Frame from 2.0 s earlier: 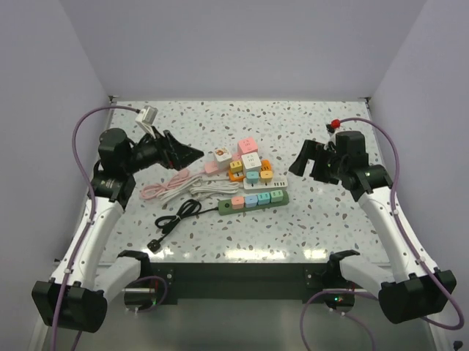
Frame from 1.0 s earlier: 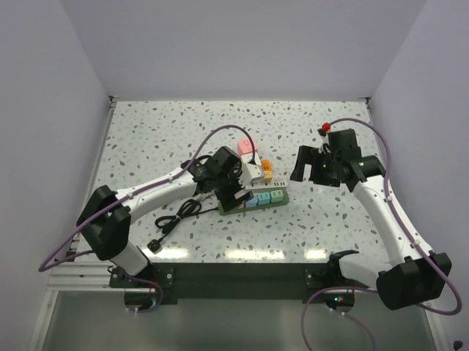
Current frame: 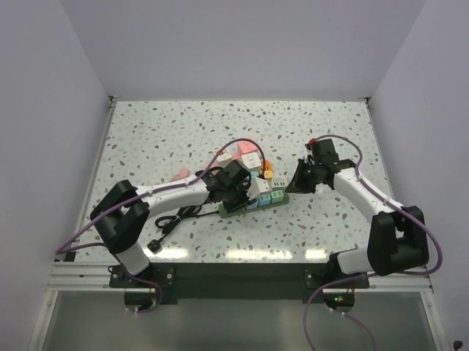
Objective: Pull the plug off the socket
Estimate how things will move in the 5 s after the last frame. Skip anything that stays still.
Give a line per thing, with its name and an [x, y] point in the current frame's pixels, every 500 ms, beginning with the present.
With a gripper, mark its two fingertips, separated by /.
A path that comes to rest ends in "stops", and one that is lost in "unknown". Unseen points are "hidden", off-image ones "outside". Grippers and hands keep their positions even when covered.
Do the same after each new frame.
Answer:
robot's left gripper: [238, 203]/[241, 211] [237, 204]/[240, 211] [236, 202]/[240, 209] [241, 205]/[245, 213] [241, 206]/[245, 213] [237, 208]/[241, 215] [237, 212]/[242, 219] [237, 206]/[242, 212] [238, 205]/[242, 212] [237, 204]/[242, 211] [250, 204]/[255, 211]
robot's right gripper: [287, 190]/[287, 190] [273, 176]/[291, 188] [254, 188]/[269, 205] [258, 200]/[263, 207] [257, 200]/[261, 206] [252, 201]/[257, 207] [252, 203]/[257, 208] [254, 196]/[271, 211] [256, 197]/[261, 202] stops

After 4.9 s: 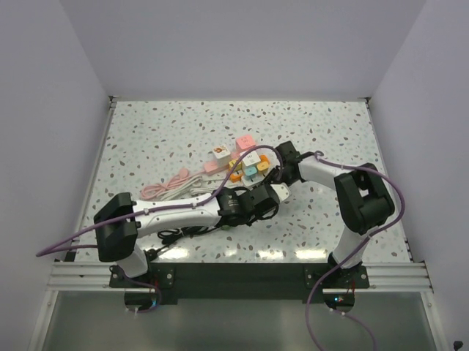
robot's left gripper: [248, 204]/[253, 211] [199, 150]/[208, 153] [146, 146]/[153, 145] [132, 159]/[152, 156] [185, 149]/[209, 156] [244, 191]/[260, 211] [249, 206]/[253, 212] [248, 205]/[252, 213] [247, 207]/[252, 214] [249, 203]/[254, 209] [268, 169]/[275, 176]

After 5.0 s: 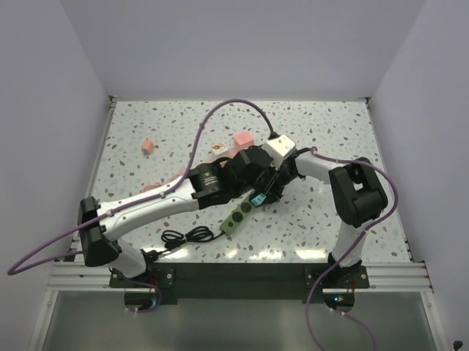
green power strip: [247, 208] [246, 208] [246, 208] [246, 208] [246, 208] [246, 208] [246, 208] [249, 205] [264, 199] [274, 197] [275, 197]
teal plug: [259, 200] [259, 200] [259, 200] [259, 200] [256, 198] [256, 197] hidden hidden [276, 183] [278, 181] [274, 180]
mint green plug: hidden hidden hidden hidden [264, 188] hidden hidden hidden [282, 173] [284, 171] [278, 169]
robot's left gripper: [268, 169]/[276, 176] [179, 149]/[187, 151] [154, 154]/[162, 154] [149, 148]/[172, 148] [196, 152]/[220, 161] [244, 175]/[262, 192] [249, 191]/[258, 201] [255, 194]/[260, 199] [267, 185]/[273, 188] [274, 181]/[280, 182] [270, 180]/[275, 181]
robot's right gripper: [252, 203]/[258, 208] [252, 203]/[258, 208] [251, 202]/[257, 207] [251, 201]/[257, 206] [251, 191]/[268, 204] [276, 176]/[287, 190] [282, 200]/[282, 200] [265, 203]/[265, 203] [262, 202]/[271, 210] [268, 197]/[277, 204] [271, 195]/[276, 199]

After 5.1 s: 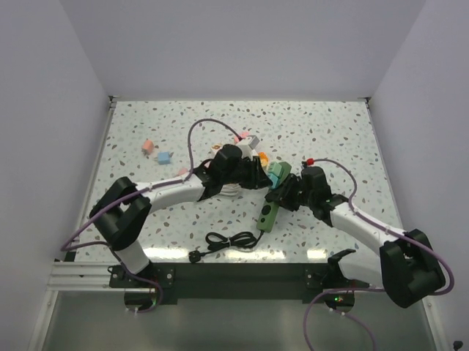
green power strip: [274, 197] [286, 197] [291, 201] [279, 194] [273, 190] [265, 192] [265, 191] [264, 189] [272, 188] [314, 183] [335, 149]
salmon pink plug: [148, 147] [148, 147] hidden [149, 148] hidden [138, 145] [138, 145] [138, 145] [138, 145] hidden [138, 145]
teal plug: [273, 180] [258, 170] [200, 135] [158, 141] [151, 155] stops
mint green plug: [276, 169] [290, 170] [293, 175] [277, 165] [268, 162] [254, 166] [254, 166] [253, 163] [231, 155] [165, 141] [132, 158]
robot's left gripper: [266, 182]/[271, 182] [251, 173]/[256, 173] [196, 139]/[201, 137] [153, 141]/[158, 139] [145, 155]/[165, 145] [225, 151]/[243, 150] [246, 162]/[261, 161] [252, 164]/[257, 163] [218, 152]/[223, 151] [148, 143]/[154, 140] [123, 164]/[130, 161]
robot's right gripper: [269, 197]/[274, 201] [278, 196]/[283, 200] [283, 201]/[289, 206] [272, 194]/[278, 197] [266, 191]/[272, 194] [258, 194]/[264, 196] [256, 194]/[263, 195] [257, 193]/[263, 194] [275, 187]/[282, 190] [313, 179]/[321, 183] [337, 151]/[344, 153]

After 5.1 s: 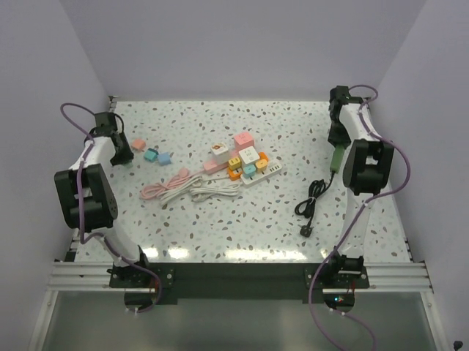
green power strip: [339, 143] [342, 141] [346, 143] [347, 144] [349, 147] [351, 148] stops
mint green plug: [125, 161] [128, 163] [126, 172] [126, 172] hidden hidden hidden hidden hidden [126, 172] [126, 172]
white power strip: [262, 175] [262, 175] [262, 175] [262, 175] [262, 175] [262, 175] [262, 175] [262, 175] [264, 180] [267, 198] [267, 200]
pale turquoise plug: [249, 170] [249, 170] [249, 170] [249, 170] [249, 170] [249, 170] [249, 170] [249, 170] [251, 174] [255, 188] [255, 189]
yellow-orange plug: [261, 165] [261, 165] [261, 165] [261, 165] [261, 165] [261, 165] [261, 165] [261, 165] [264, 170] [268, 189] [268, 190]
robot's left gripper: [123, 162]/[129, 160] [124, 161]/[133, 158] [115, 162]/[138, 153] [136, 150]/[160, 144] [152, 161]/[175, 156] [179, 158]/[200, 158] [208, 160]/[229, 164] [211, 151]/[233, 153] [212, 156]/[233, 161] [232, 177]/[250, 189] [242, 173]/[251, 194]
robot's right gripper: [339, 147]/[346, 148] [340, 145]/[348, 145] [347, 135]/[367, 140] [311, 188]/[311, 188] [349, 204]/[349, 204] [310, 169]/[317, 173] [276, 151]/[278, 152] [270, 152]/[270, 152] [267, 168]/[267, 168] [273, 181]/[273, 181] [282, 166]/[294, 171]

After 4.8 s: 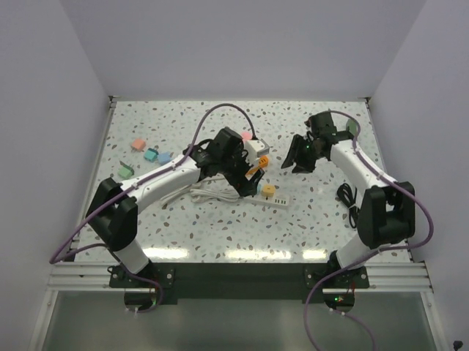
white power strip: [267, 200] [268, 201] [272, 204] [275, 205] [280, 199] [286, 197] [291, 192] [300, 192] [305, 190] [303, 188] [292, 188]
pale turquoise plug: [255, 189] [256, 191] [258, 196] [260, 199] [265, 191] [269, 192] [267, 185] [203, 153] [157, 152] [141, 165] [137, 165]
yellow-orange plug: [268, 190] [269, 192] [272, 195] [272, 196] [274, 185] [279, 184] [283, 180] [290, 182] [293, 181] [290, 179] [281, 181]
robot's left gripper: [242, 174]/[255, 192] [247, 178]/[253, 199] [256, 194]/[258, 201] [254, 200]/[258, 206] [261, 193]/[266, 195] [266, 194]/[271, 195] [269, 189]/[275, 189] [221, 151]/[225, 150] [141, 153]/[147, 149] [130, 166]/[147, 156] [226, 158]/[244, 162]
robot's right gripper: [282, 167]/[291, 171] [285, 174]/[296, 180] [288, 190]/[296, 195] [285, 190]/[296, 202] [283, 187]/[297, 204] [290, 179]/[302, 196] [287, 178]/[291, 184] [299, 192]/[305, 197] [303, 171]/[309, 175] [296, 172]/[303, 176] [281, 174]/[287, 177]

